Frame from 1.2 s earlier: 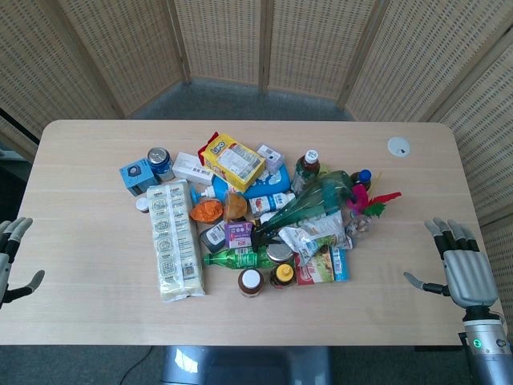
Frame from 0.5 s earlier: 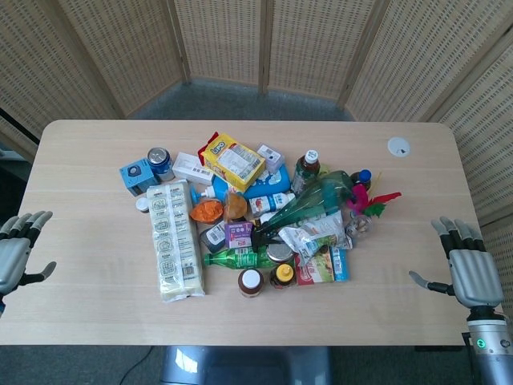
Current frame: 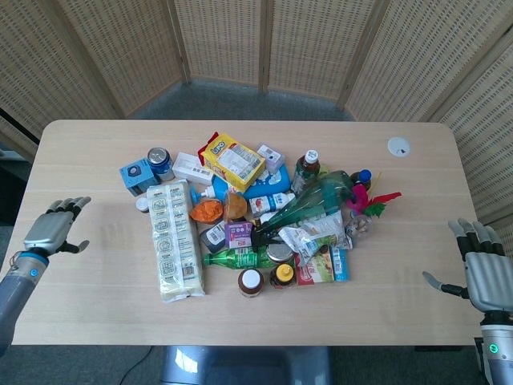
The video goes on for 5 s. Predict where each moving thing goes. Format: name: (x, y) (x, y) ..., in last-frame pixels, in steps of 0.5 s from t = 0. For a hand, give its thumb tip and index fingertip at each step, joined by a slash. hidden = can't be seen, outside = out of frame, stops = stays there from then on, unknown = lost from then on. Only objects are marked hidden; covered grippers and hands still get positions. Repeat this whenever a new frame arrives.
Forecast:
small dark jar with white lid: (143, 205) (143, 205) (143, 205) (141, 215) (129, 244) (126, 251) stops
left robot hand: (87, 241)/(90, 198) (119, 232)/(124, 193) (136, 233)/(140, 196) (134, 245)/(140, 206) (114, 267)/(123, 228) (106, 258)/(114, 225) (105, 257)/(112, 231) (114, 262)/(121, 238) (121, 263)/(127, 241) stops
right robot hand: (424, 273)/(450, 222) (438, 273)/(468, 223) (445, 274)/(477, 225) (444, 274)/(476, 224) (437, 274)/(469, 223) (437, 275)/(469, 224) (439, 276)/(470, 225) (442, 277)/(474, 226) (445, 278)/(479, 227) (448, 278)/(483, 227) (449, 280)/(483, 229)

